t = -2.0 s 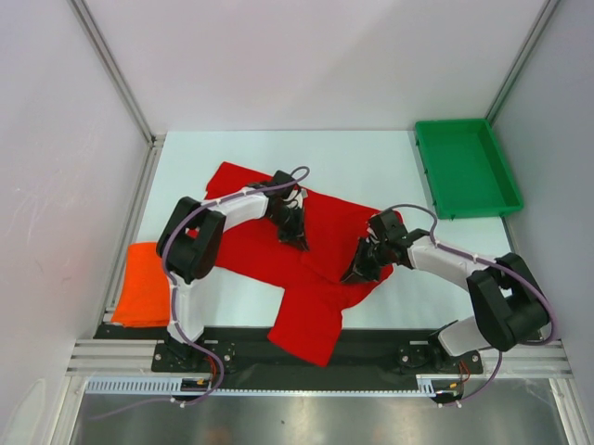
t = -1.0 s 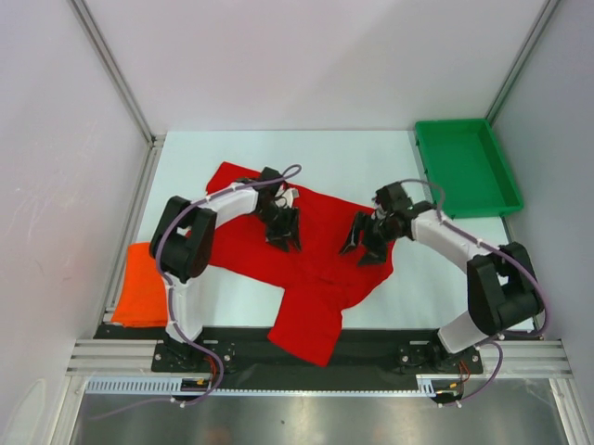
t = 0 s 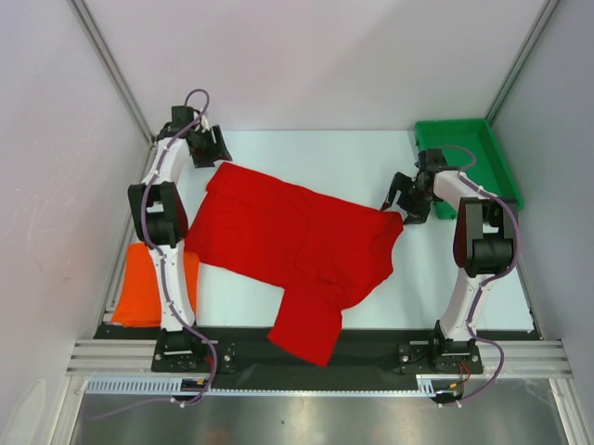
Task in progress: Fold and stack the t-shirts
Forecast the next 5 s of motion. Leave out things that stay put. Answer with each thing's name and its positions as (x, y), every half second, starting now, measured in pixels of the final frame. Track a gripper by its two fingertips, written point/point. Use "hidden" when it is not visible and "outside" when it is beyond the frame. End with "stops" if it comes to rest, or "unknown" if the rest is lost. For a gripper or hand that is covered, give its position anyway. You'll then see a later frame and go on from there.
red t-shirt: (298, 249) (298, 249) (298, 249) (298, 248) (315, 232) (325, 215) stops
robot's left gripper: (216, 165)/(232, 159) (217, 170)/(232, 165) (223, 169)/(229, 167) (222, 168)/(222, 168) (233, 163)/(233, 163) (234, 159)/(238, 155) (192, 169)/(205, 159) (211, 242)/(223, 232) (210, 244)/(220, 235) (208, 245)/(217, 237) (210, 244)/(211, 243)
robot's right gripper: (382, 211)/(404, 222) (381, 212)/(400, 221) (385, 214)/(401, 221) (398, 220)/(398, 220) (407, 186)/(407, 186) (406, 161)/(412, 162) (398, 152)/(422, 159) (365, 232)/(389, 239) (364, 254)/(388, 262) (367, 261)/(390, 270) (378, 268)/(398, 280)

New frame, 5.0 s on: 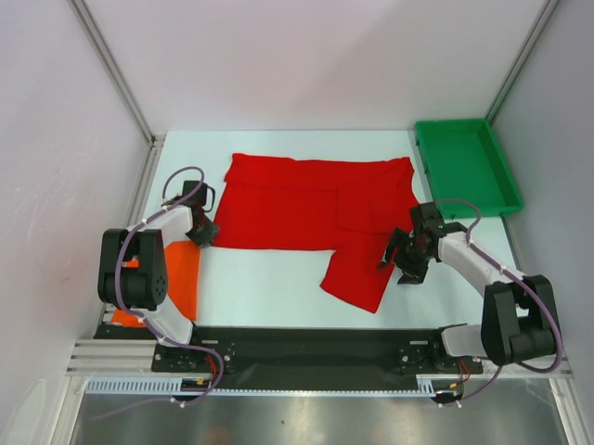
red t-shirt: (326, 214) (326, 214) (326, 214) (326, 214) (328, 218) (332, 225) (333, 228) (336, 213) (331, 205) (330, 201) (328, 199)
robot's left gripper: (210, 244)/(211, 243) (208, 244)/(216, 237) (212, 240)/(212, 240) (214, 241)/(214, 241) (214, 241)/(214, 241) (212, 251)/(212, 251) (210, 241)/(210, 241) (216, 200)/(216, 200) (221, 186)/(221, 186) stops
robot's right gripper: (378, 269)/(398, 281) (375, 269)/(395, 281) (378, 271)/(396, 283) (383, 272)/(392, 277) (392, 280)/(392, 280) (399, 293)/(399, 293) (400, 278)/(400, 278) (409, 236)/(409, 236) (402, 204)/(402, 204) (399, 188)/(399, 188) (396, 182)/(396, 182)

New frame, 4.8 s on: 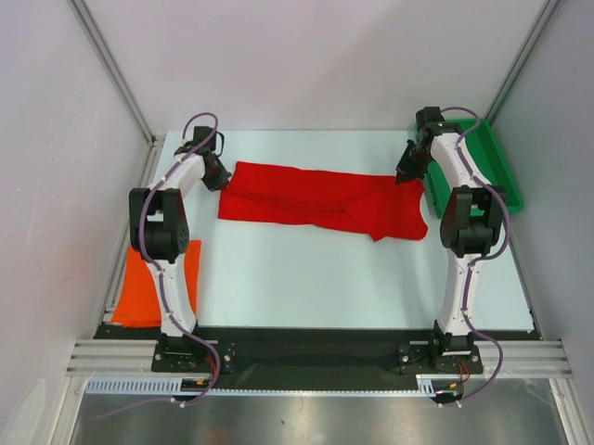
robot's left gripper: (224, 187)/(224, 187) (225, 189)/(225, 189) (225, 188)/(225, 188) (223, 186)/(228, 183) (237, 189)/(242, 187) (251, 214)/(255, 212) (251, 214)/(254, 213) (244, 216)/(257, 211) (226, 229)/(241, 216) (225, 219)/(236, 210) (229, 214)/(229, 214)
robot's right gripper: (397, 183)/(397, 183) (392, 177)/(392, 177) (391, 178)/(391, 178) (396, 179)/(400, 180) (358, 181)/(365, 183) (340, 207)/(340, 207) (339, 206)/(339, 206) (347, 198)/(361, 202) (392, 221)/(415, 234) (397, 224)/(418, 238) (407, 229)/(421, 238)

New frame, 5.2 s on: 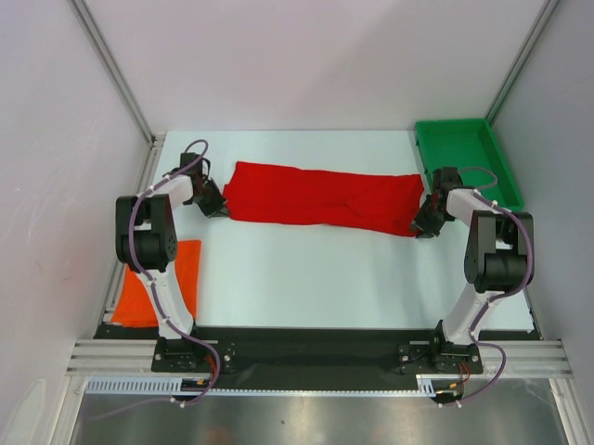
robot's left gripper: (229, 214)/(229, 214) (226, 218)/(226, 218) (216, 229)/(225, 223) (264, 208)/(268, 207) (274, 222)/(278, 221) (274, 222)/(278, 221) (274, 222)/(278, 221) (319, 214)/(329, 209) (344, 218)/(350, 213) (351, 213)/(355, 210) (353, 219)/(355, 217)
robot's right gripper: (413, 232)/(417, 235) (424, 240)/(424, 240) (407, 229)/(425, 236) (358, 218)/(358, 218) (343, 218)/(343, 218) (343, 214)/(343, 214) (343, 210)/(344, 210) (378, 190)/(391, 196) (395, 213)/(410, 222) stops

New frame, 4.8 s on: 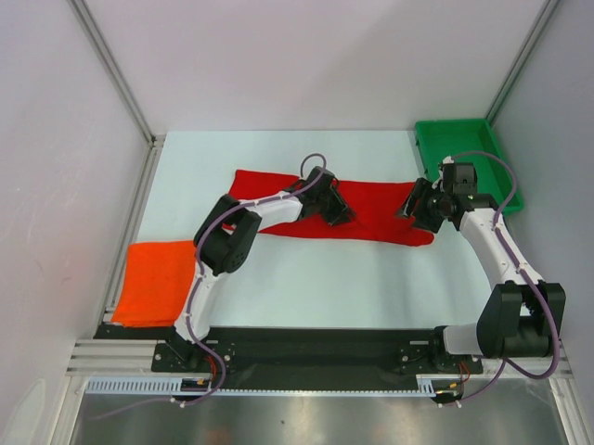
robot's left gripper: (351, 220)/(356, 215) (356, 212)/(356, 212) (350, 209)/(350, 209) (343, 211)/(348, 208) (346, 210)/(353, 206) (352, 218)/(359, 214) (357, 210)/(357, 210) (350, 207)/(353, 205) (342, 205)/(347, 203) (358, 217)/(361, 216) (326, 202)/(330, 200)
robot's right gripper: (396, 215)/(411, 224) (396, 215)/(411, 224) (399, 217)/(414, 226) (398, 224)/(413, 233) (398, 220)/(412, 229) (400, 218)/(414, 227) (400, 219)/(414, 228) (401, 220)/(415, 229) (400, 217)/(414, 225) (401, 217)/(402, 218) (401, 203)/(410, 207)

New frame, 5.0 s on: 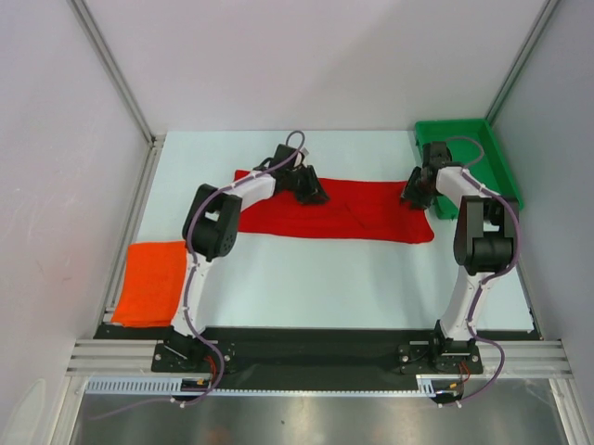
red t-shirt: (327, 209) (327, 209) (325, 207) (319, 200) (314, 186) (314, 186) (315, 186) (318, 188) (324, 222) (321, 236) (321, 241)
robot's left gripper: (326, 202)/(330, 200) (299, 201)/(306, 199) (277, 221)/(285, 218) (258, 216)/(266, 212) (248, 220)/(259, 217) (234, 235)/(252, 231) (233, 235)/(248, 230) (246, 239)/(246, 239) (295, 306)/(295, 306) (304, 326)/(321, 333) (295, 276)/(310, 279)
robot's right gripper: (401, 203)/(410, 207) (393, 215)/(413, 234) (384, 222)/(397, 244) (375, 202)/(378, 207) (370, 164)/(379, 172) (372, 181)/(391, 194) (376, 203)/(396, 217) (383, 199)/(404, 214) (385, 189)/(405, 203) (379, 185)/(396, 197) (378, 171)/(386, 177)

